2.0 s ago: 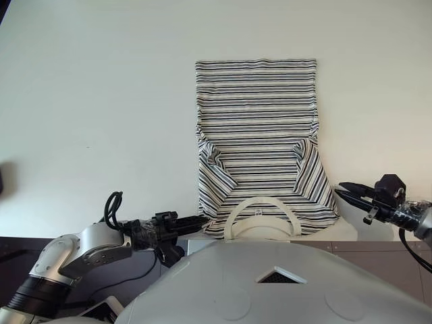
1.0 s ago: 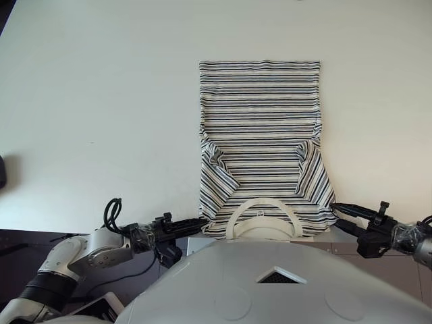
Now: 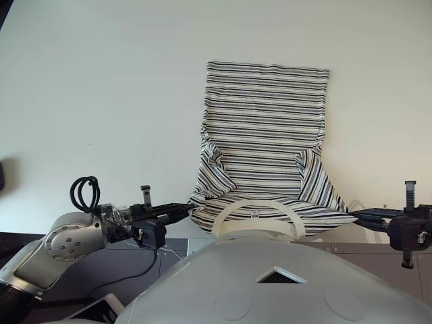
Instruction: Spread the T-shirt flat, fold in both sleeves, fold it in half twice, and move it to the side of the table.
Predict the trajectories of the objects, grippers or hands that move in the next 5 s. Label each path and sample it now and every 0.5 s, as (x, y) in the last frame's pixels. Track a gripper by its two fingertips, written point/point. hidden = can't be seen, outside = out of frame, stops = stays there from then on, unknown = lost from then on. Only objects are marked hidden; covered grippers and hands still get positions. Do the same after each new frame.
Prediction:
striped T-shirt: (267, 153) (273, 141) (269, 119) (267, 114) (266, 112) (261, 111) (257, 110) (252, 109) (247, 110) (242, 111) (235, 114)
left gripper: (196, 205)/(195, 207) (198, 162)/(198, 166) (210, 76)/(210, 80) (218, 76)/(218, 79) (211, 68)/(214, 73) (209, 63)/(215, 76) (208, 58)/(215, 79) (211, 69)/(218, 94) (221, 103)/(222, 127) (226, 128)/(224, 151) (206, 121)/(207, 148)
right gripper: (347, 213)/(349, 217) (364, 169)/(367, 176) (344, 89)/(342, 96) (327, 83)/(326, 88) (322, 93)/(321, 100) (301, 104)/(302, 119) (280, 114)/(283, 139) (276, 119)/(278, 149) (299, 116)/(294, 146) (320, 113)/(308, 144) (328, 117)/(314, 148)

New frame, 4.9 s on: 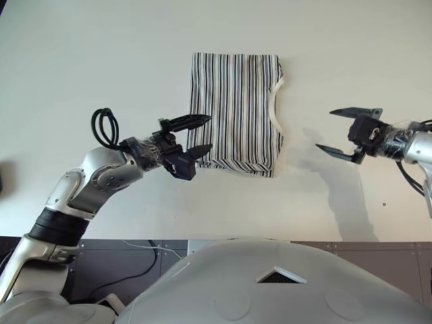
striped T-shirt: (235, 114) (234, 115) (236, 116) (239, 116) (240, 116) (240, 116) (240, 115) (240, 115) (249, 125) (259, 135) (259, 135)
left gripper: (212, 117)/(213, 145) (180, 136)/(182, 157) (193, 140)/(193, 162) (206, 145)/(204, 167) (211, 147)/(208, 164) (212, 150)/(209, 154) (213, 151)/(210, 155) (213, 151)/(211, 155) (215, 153)/(212, 159) (216, 155)/(213, 164) (216, 139)/(215, 148)
right gripper: (329, 113)/(315, 144) (325, 134)/(311, 163) (322, 132)/(308, 161) (320, 130)/(306, 159) (319, 130)/(305, 158) (306, 146)/(303, 174) (279, 138)/(277, 166) (273, 154)/(275, 168) (298, 142)/(298, 155) (322, 130)/(322, 141) (321, 113)/(319, 126)

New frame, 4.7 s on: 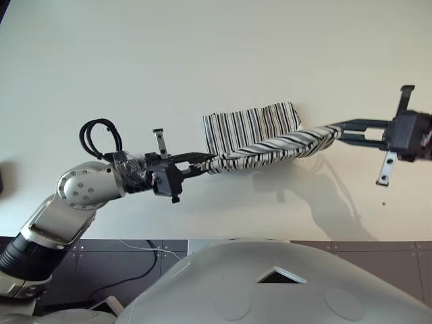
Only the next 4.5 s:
striped T-shirt: (263, 138) (257, 132) (250, 125) (247, 122) (257, 125) (286, 140) (285, 124) (324, 120) (364, 116) (403, 113)
left gripper: (217, 155)/(214, 166) (215, 127)/(216, 137) (214, 99)/(217, 107) (211, 88)/(220, 97) (216, 86)/(228, 97) (234, 90)/(244, 105) (209, 90)/(219, 105) (196, 81)/(209, 90) (182, 72)/(198, 76) (168, 63)/(188, 62)
right gripper: (331, 125)/(331, 136) (314, 106)/(310, 120) (296, 87)/(289, 105) (281, 79)/(273, 99) (265, 85)/(259, 105) (249, 108)/(247, 126) (277, 113)/(271, 126) (294, 91)/(283, 101) (311, 69)/(295, 76) (328, 47)/(307, 51)

